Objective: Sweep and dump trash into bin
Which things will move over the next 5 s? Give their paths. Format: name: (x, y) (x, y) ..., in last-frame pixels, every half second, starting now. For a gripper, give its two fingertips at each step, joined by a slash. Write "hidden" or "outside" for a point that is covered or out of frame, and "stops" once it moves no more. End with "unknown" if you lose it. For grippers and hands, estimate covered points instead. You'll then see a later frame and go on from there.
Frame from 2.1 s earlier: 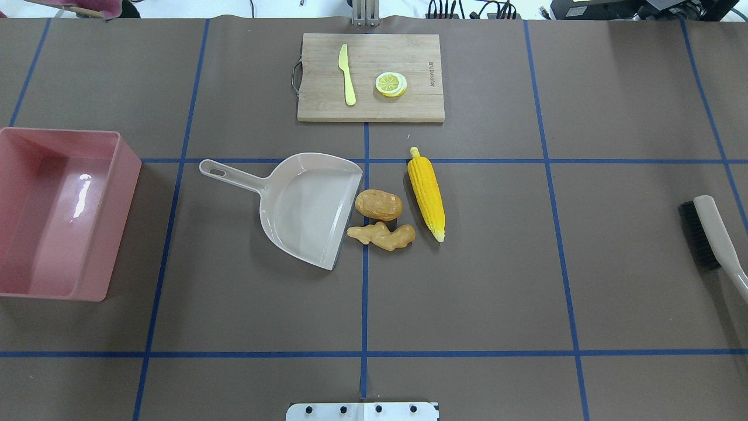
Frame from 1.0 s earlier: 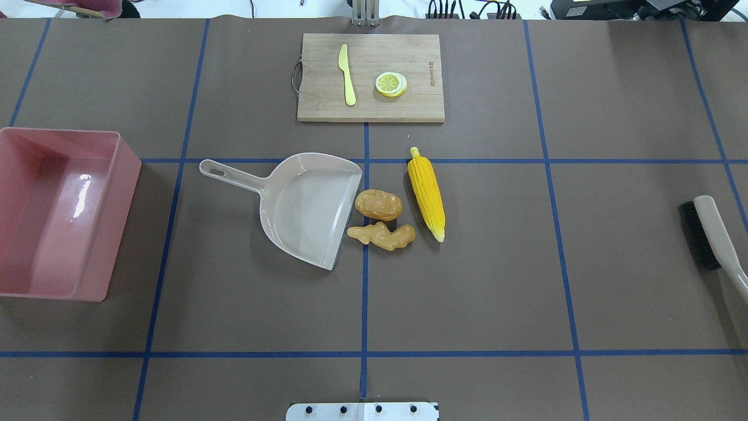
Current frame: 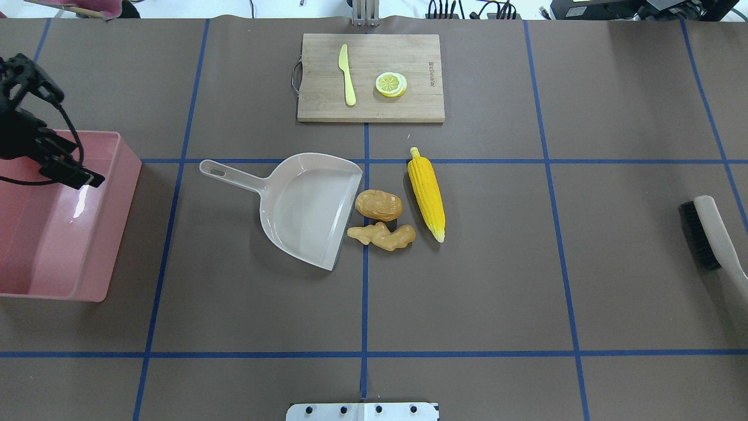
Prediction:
hand brush with black bristles: (718, 248) (718, 248) (718, 248) (718, 248) (718, 248) (718, 248) (717, 248) (712, 248) (705, 224) (662, 203) (612, 183)
robot's left gripper: (77, 150)/(101, 181) (120, 141)/(130, 182) (153, 143)/(153, 185) (198, 155)/(192, 198) (225, 156)/(220, 199) (224, 163)/(218, 205) (218, 155)/(211, 196) (224, 149)/(217, 190) stops
robot's right gripper: outside (747, 214)/outside (742, 263)/outside (732, 285)/outside (719, 300)/outside (723, 313)/outside (731, 320)/outside (737, 318)/outside (725, 297)/(736, 294) (691, 251)/(704, 247) (633, 234)/(646, 228)

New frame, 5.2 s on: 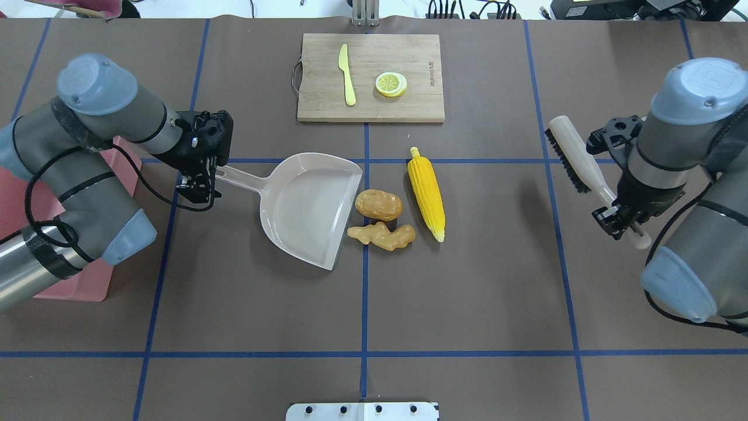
beige dustpan: (297, 206) (297, 206) (299, 193) (301, 184) (300, 186) (299, 186) (298, 186) (296, 186) (290, 190) (282, 198) (272, 208)
hand brush with black bristles: (591, 174) (545, 201) (503, 210) (464, 214) (429, 216) (396, 218) (370, 218) (351, 213) (354, 208) (381, 208) (409, 251)
yellow corn cob: (427, 194) (427, 194) (427, 194) (427, 194) (400, 197) (372, 201) (344, 204) (324, 206) (315, 209) (310, 218) (302, 229)
brown potato: (379, 205) (379, 205) (379, 203) (381, 202) (367, 202) (350, 202) (321, 209) (300, 214) (288, 218) (277, 226) (266, 235)
tan ginger root: (382, 236) (382, 236) (383, 235) (385, 233) (376, 242) (367, 252) (355, 260) (352, 265) (352, 269) (347, 272) (348, 274)
robot's left gripper: (227, 154)/(221, 195) (230, 159)/(224, 197) (232, 173)/(230, 188) (231, 180)/(231, 183) (229, 181)/(229, 183) (230, 181)/(229, 183) (230, 181)/(230, 182) (227, 183)/(226, 184) (225, 184)/(224, 186) (212, 191)/(212, 192) (198, 200)/(198, 201)
robot's right gripper: (612, 237)/(625, 232) (561, 262)/(574, 257) (519, 281)/(533, 276) (472, 272)/(485, 269) (429, 267)/(443, 265) (394, 277)/(407, 275) (361, 279)/(375, 279) (332, 273)/(345, 274) (314, 259)/(327, 263) (339, 258)/(352, 264) (379, 305)/(394, 311)

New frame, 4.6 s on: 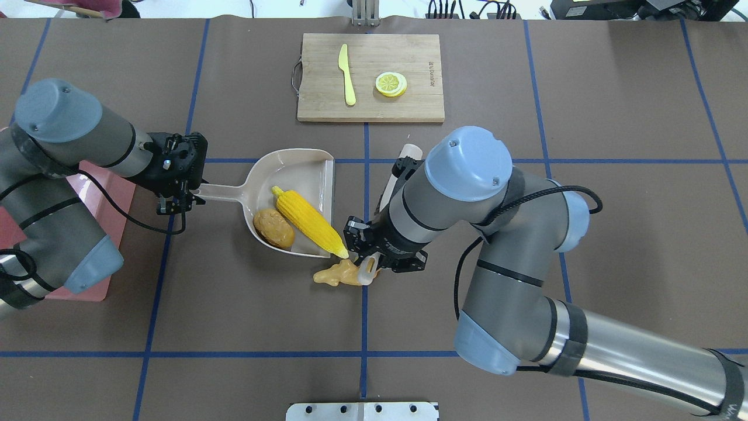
beige dustpan: (279, 200) (270, 211) (272, 225) (269, 233) (265, 239) (262, 242) stops
hand brush with black bristles: (389, 208) (413, 269) (413, 325) (404, 322) (389, 314) (374, 301) (359, 293) (343, 289) (327, 285) (312, 281) (299, 273)
yellow corn cob: (309, 221) (300, 233) (300, 247) (296, 255) (292, 261) (289, 265) (289, 268) (288, 269) (284, 264) (276, 254) (271, 250)
brown potato: (273, 228) (264, 238) (265, 252) (260, 260) (256, 266) (253, 270) (254, 272) (254, 272) (253, 272) (249, 267) (246, 264)
tan ginger root: (346, 272) (349, 275) (351, 278) (353, 277) (353, 277) (349, 275) (338, 269) (321, 264) (308, 259) (299, 255) (290, 249)
robot's left gripper: (207, 194)/(206, 195) (198, 202)/(198, 204) (200, 215)/(199, 216) (196, 223)/(195, 225) (190, 227)/(190, 228) stops
robot's right gripper: (354, 264)/(368, 270) (381, 332)/(396, 338) (384, 387)/(400, 393) (382, 386)/(397, 392) (360, 376)/(375, 381) (345, 360)/(359, 365) (329, 351)/(342, 355) (309, 347)/(323, 351) (293, 344)/(307, 348) (275, 341)/(288, 345) (255, 333)/(269, 338)

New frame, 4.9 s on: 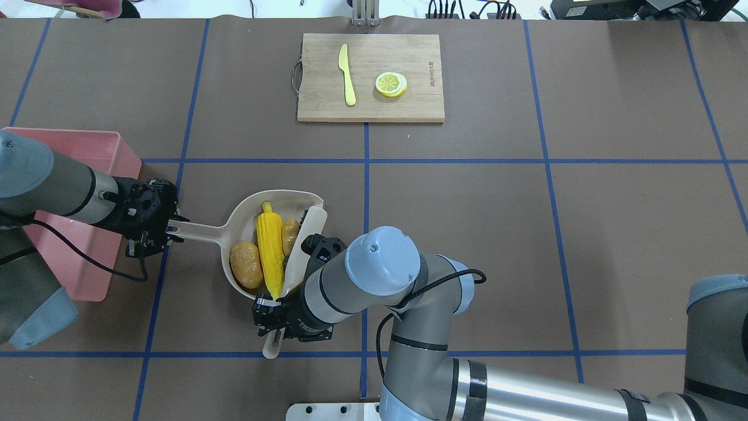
beige dustpan: (261, 246) (261, 244) (264, 241) (267, 237) (270, 232) (264, 213) (230, 169) (132, 124) (34, 115) (13, 147) (14, 191)
hand brush with black bristles: (298, 275) (303, 265) (314, 259) (326, 256) (341, 233) (392, 189) (487, 133) (577, 126) (642, 159) (671, 189) (678, 206)
yellow corn cob: (271, 250) (273, 248) (277, 246) (283, 243) (287, 240) (284, 223) (252, 178) (151, 133) (46, 125) (15, 154) (12, 198)
brown potato: (245, 264) (247, 263) (252, 262) (257, 259) (261, 256) (257, 239) (227, 199) (130, 158) (29, 149) (1, 176) hidden
tan ginger root: (290, 250) (291, 244) (295, 239) (300, 233) (305, 228) (300, 208) (267, 161) (165, 111) (56, 99) (18, 130) (10, 175)
robot's left gripper: (186, 231)/(186, 232) (186, 229)/(186, 231) (188, 229)/(188, 230) (193, 226)/(193, 228) (196, 224)/(196, 226) (194, 221)/(194, 223) (155, 187)/(155, 188) (37, 148)/(38, 150) outside outside outside
robot's right gripper: (257, 334)/(271, 339) (259, 323)/(272, 328) (276, 315)/(289, 321) (289, 318)/(303, 324) (298, 307)/(313, 313) (356, 259)/(372, 268) (462, 191)/(476, 201) (562, 185)/(573, 192) (634, 231)/(644, 235) (670, 257)/(680, 258) (683, 270)/(693, 271)

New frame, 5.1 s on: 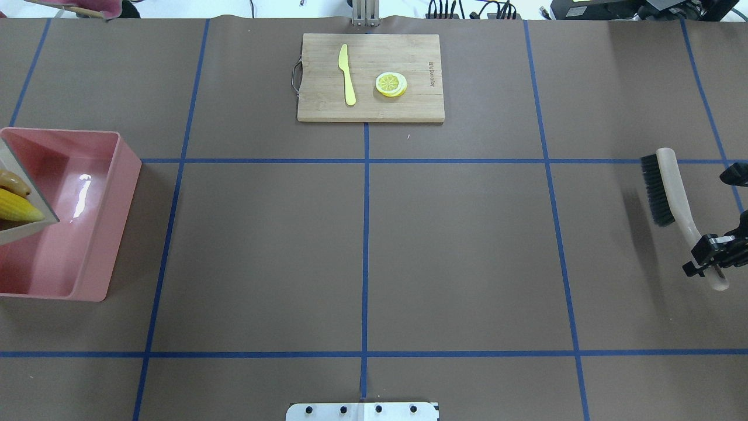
beige dustpan: (14, 196) (9, 232) (9, 219) (24, 186) (101, 222) (211, 246) (271, 249) (284, 245) stops
hand brush with black bristles: (678, 209) (680, 222) (689, 229) (686, 231) (679, 228) stops
yellow corn cob: (12, 205) (32, 189) (74, 178) (77, 181) (72, 178) stops
brown potato: hidden (15, 225) (73, 217) stops
tan ginger root: (9, 182) (60, 190) (41, 191) hidden (41, 191) stops
robot's left gripper: outside outside outside outside outside (145, 219)/(144, 220) (199, 224)/(198, 225) (215, 217)/(215, 218) (217, 207)/(211, 227) (196, 179)/(186, 225) (66, 149)/(97, 180)
robot's right gripper: (682, 273)/(693, 273) (690, 286)/(701, 286) (701, 292)/(712, 291) (701, 294)/(713, 293) (693, 290)/(704, 289) (684, 285)/(707, 283) (688, 253)/(729, 251) (731, 183)/outside outside outside outside

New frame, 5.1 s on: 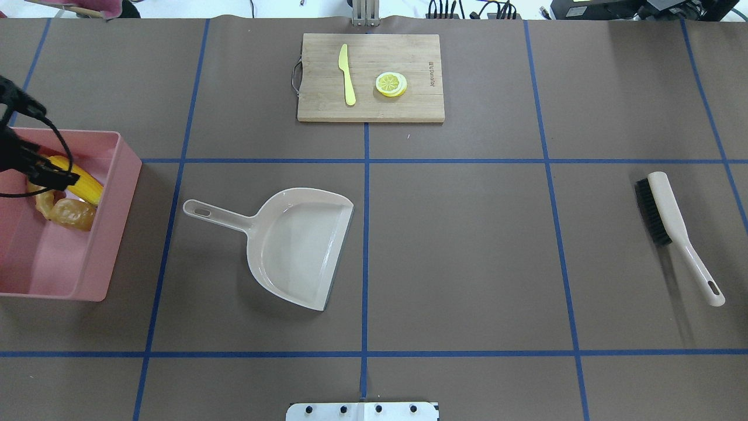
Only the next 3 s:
robot's left gripper: (36, 150)/(73, 177) outside outside outside outside outside outside

